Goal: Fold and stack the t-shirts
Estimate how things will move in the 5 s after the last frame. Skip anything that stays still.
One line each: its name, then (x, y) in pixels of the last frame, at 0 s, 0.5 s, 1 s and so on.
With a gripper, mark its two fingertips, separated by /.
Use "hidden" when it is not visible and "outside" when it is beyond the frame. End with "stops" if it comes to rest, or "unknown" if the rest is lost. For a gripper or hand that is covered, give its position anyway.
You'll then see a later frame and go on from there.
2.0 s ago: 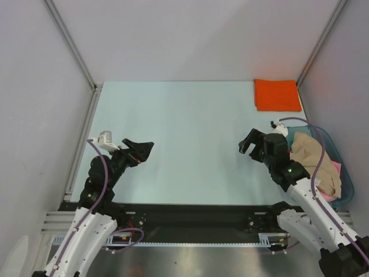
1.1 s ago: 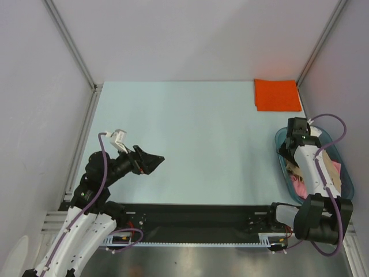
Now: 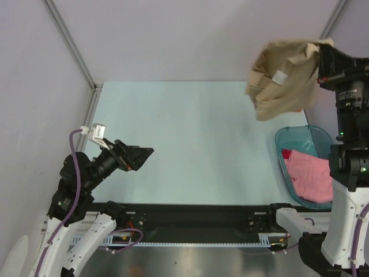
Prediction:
tan t-shirt: (285, 78) (235, 121) (187, 163) (187, 163) (187, 162) (184, 154) (218, 113) (259, 103) (208, 126) (181, 153) (181, 155)
robot's left gripper: (140, 146)/(153, 147) (128, 142)/(143, 141) (165, 172)/(177, 173) (162, 181)/(177, 178) (172, 177)/(176, 175) (181, 154)/(181, 154) (241, 114)/(241, 114) (228, 100)/(228, 100) (142, 122)/(142, 122) (122, 139)/(122, 139) (108, 140)/(122, 129)
robot's right gripper: (322, 43)/(322, 43) (216, 114)/(220, 116) (202, 148)/(212, 148) (176, 143)/(186, 140) (176, 151)/(184, 147) (188, 132)/(188, 132) (293, 66)/(293, 66) (320, 23)/(320, 23) (182, 55)/(182, 55) (156, 95)/(161, 94) (206, 100)/(220, 103)

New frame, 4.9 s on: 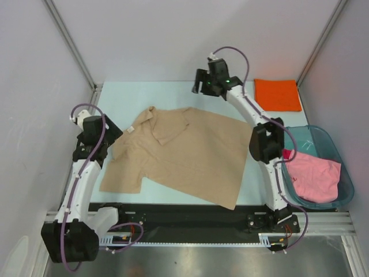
tan t-shirt: (181, 155) (181, 155) (182, 153) (187, 137) stops
robot's left gripper: (102, 143)/(117, 130) (146, 144)/(160, 138) (158, 134)/(171, 127) (163, 123)/(174, 115) (123, 144)/(136, 133) (113, 172)/(121, 165) (112, 178)/(119, 171) (117, 172)/(117, 172) (115, 154)/(115, 154) (118, 145)/(118, 145) (124, 142)/(124, 142)
robot's right gripper: (193, 92)/(206, 94) (218, 146)/(233, 147) (222, 140)/(237, 143) (224, 114)/(239, 116) (226, 121)/(242, 122) (222, 143)/(238, 144) (224, 146)/(239, 147) (229, 150)/(244, 154) (241, 159)/(251, 170) (243, 167)/(248, 174) (244, 170)/(248, 176)

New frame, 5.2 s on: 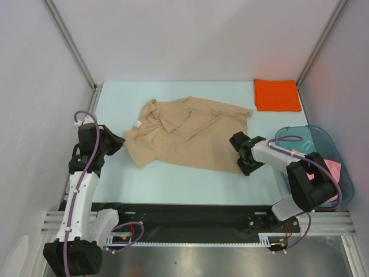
tan t-shirt: (190, 134) (187, 126) (164, 105) (152, 122) (174, 156) (184, 148) (188, 135) (188, 137) (189, 140) stops
robot's left gripper: (124, 140)/(124, 140) (118, 116)/(118, 116) (86, 46)/(86, 46) outside (78, 25)/(78, 25) (134, 79)/(134, 79) (148, 77)/(148, 77) (147, 91)/(147, 91) (145, 96)/(145, 96) (137, 104)/(137, 104) (137, 111)/(137, 111)
robot's right gripper: (244, 170)/(246, 173) (244, 141)/(244, 141) (274, 68)/(274, 68) (363, 63)/(363, 63) (304, 66)/(304, 66) (252, 101)/(252, 101) (256, 91)/(256, 91) (255, 95)/(255, 95) (257, 101)/(257, 101) (254, 107)/(254, 107) (260, 111)/(260, 111)

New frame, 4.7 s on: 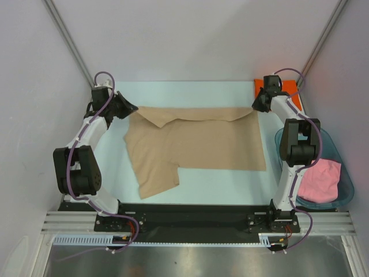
robot's left gripper: (137, 108)/(137, 108) (137, 112)/(137, 112) (132, 132)/(138, 127) (127, 106)/(136, 101) (130, 112)/(140, 107) (135, 108)/(135, 108) (120, 117)/(130, 112) (133, 137)/(144, 131) (143, 137)/(145, 136) (144, 115)/(144, 115) (144, 111)/(144, 111)
robot's right gripper: (256, 109)/(256, 109) (261, 112)/(261, 112) (261, 117)/(267, 120) (253, 99)/(263, 103) (247, 104)/(257, 108) (246, 106)/(255, 110) (222, 112)/(231, 115) (176, 128)/(181, 129) (172, 133)/(176, 135) (170, 136)/(171, 136) (163, 132)/(164, 133)

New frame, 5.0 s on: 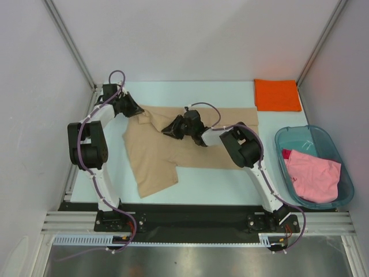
robot's left gripper: (144, 111)/(144, 111) (144, 111)/(144, 111) (143, 119)/(143, 119) (143, 131)/(144, 131) (144, 142)/(145, 141) (141, 143)/(144, 141) (124, 120)/(136, 114) (128, 114)/(138, 109) (135, 109)/(135, 109) (108, 112)/(122, 105) (114, 165)/(128, 155)
robot's right gripper: (163, 132)/(164, 133) (161, 129)/(162, 130) (164, 133)/(164, 133) (171, 138)/(171, 138) (171, 137)/(171, 137) (175, 135)/(176, 136) (188, 129)/(192, 130) (203, 123)/(206, 124) (205, 128)/(208, 129) (215, 132)/(222, 134) (224, 142)/(232, 144)

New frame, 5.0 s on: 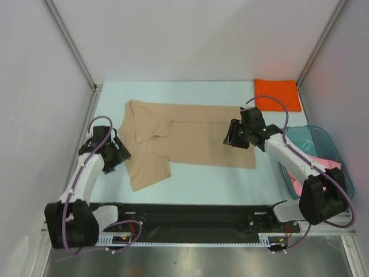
tan t-shirt: (182, 139) (182, 139) (182, 139) (182, 139) (182, 138) (182, 138) (183, 136) (185, 131) (186, 127) (186, 124) (186, 123)
robot's left gripper: (115, 168)/(128, 158) (125, 180)/(135, 172) (128, 175)/(134, 170) (131, 170)/(131, 170) (133, 164)/(133, 164) (135, 162)/(135, 162) (134, 160)/(134, 160) (133, 147)/(133, 147) (135, 120)/(135, 120) (137, 113)/(137, 113) (135, 107)/(135, 107)
robot's right gripper: (224, 142)/(232, 144) (228, 148)/(235, 150) (232, 148)/(239, 150) (242, 157)/(250, 162) (252, 163)/(255, 168) (251, 166)/(254, 170) (253, 165)/(253, 165) (251, 151)/(251, 151) (252, 134)/(252, 134) (252, 128)/(252, 128) (251, 129)/(251, 129)

